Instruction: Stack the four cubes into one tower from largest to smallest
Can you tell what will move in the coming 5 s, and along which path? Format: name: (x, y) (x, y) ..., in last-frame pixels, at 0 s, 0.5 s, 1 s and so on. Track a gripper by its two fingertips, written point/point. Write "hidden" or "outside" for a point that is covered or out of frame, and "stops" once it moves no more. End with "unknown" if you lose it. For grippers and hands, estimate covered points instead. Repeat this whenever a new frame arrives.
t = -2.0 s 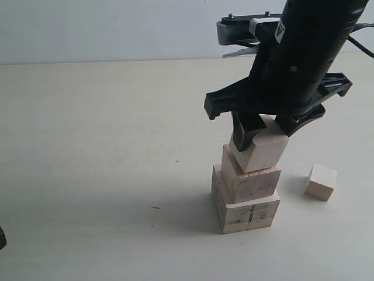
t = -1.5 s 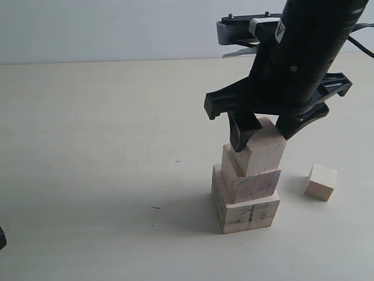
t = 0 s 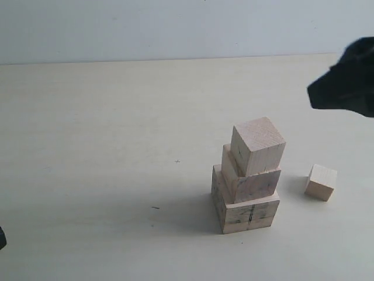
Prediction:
smallest wooden cube: (321, 183) (321, 183) (321, 183) (321, 183) (321, 183) (321, 183) (321, 183) (319, 182) (319, 181) (319, 181) (321, 173)
robot's right gripper: (312, 98)/(355, 90) (352, 154)/outside (327, 179)/(343, 155) (323, 179)/(332, 153) (319, 186)/(328, 161) (316, 191)/(325, 166) (315, 189)/(324, 167) (329, 147)/(330, 146) (325, 162)/(349, 147) (310, 185)/(337, 165) (304, 191)/(329, 172)

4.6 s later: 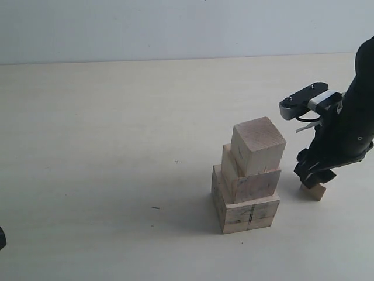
smallest wooden cube: (319, 181) (322, 170) (331, 148) (335, 99) (299, 85) (275, 111) (271, 119) (271, 120) (269, 122) stops
robot's right gripper: (307, 184)/(334, 164) (307, 189)/(326, 175) (319, 156)/(346, 148) (336, 78)/(368, 77) (286, 80)/(318, 75) (264, 108)/(296, 100) (257, 120)/(287, 109) (256, 122)/(286, 111) (254, 125)/(284, 114) stops

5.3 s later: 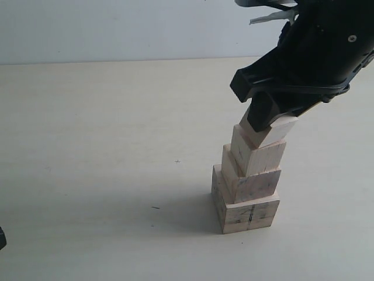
smallest wooden cube: (268, 123) (265, 124) (264, 125) (264, 125) (264, 125) (264, 125) (264, 125) (262, 125) stops
robot's right gripper: (253, 126)/(284, 116) (248, 128)/(286, 115) (248, 118)/(288, 106) (303, 103)/(346, 87) (319, 150)/(320, 150) (286, 151)/(286, 151) (273, 148)/(273, 148) (266, 141)/(266, 141) (265, 140)/(265, 140) (281, 142)/(281, 142) (314, 155)/(314, 155)

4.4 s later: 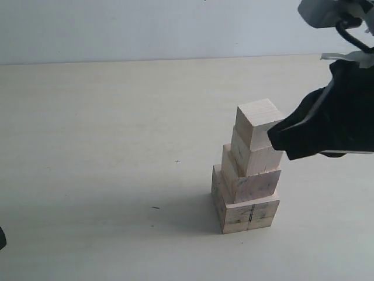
robot's right gripper: (274, 140)/(275, 140) (305, 160)/(306, 160) (329, 156)/(330, 156) (301, 157)/(301, 157) (295, 161)/(296, 161) (291, 161)/(292, 161) (293, 168)/(293, 168) (288, 166)/(288, 166) (288, 165)/(288, 165) (287, 158)/(287, 158) (284, 163)/(285, 163)

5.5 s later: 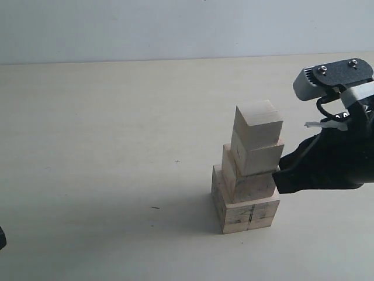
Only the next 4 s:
robot's right gripper: (283, 168)/(284, 168) (285, 166)/(285, 166) (352, 148)/(352, 148) outside outside outside stops

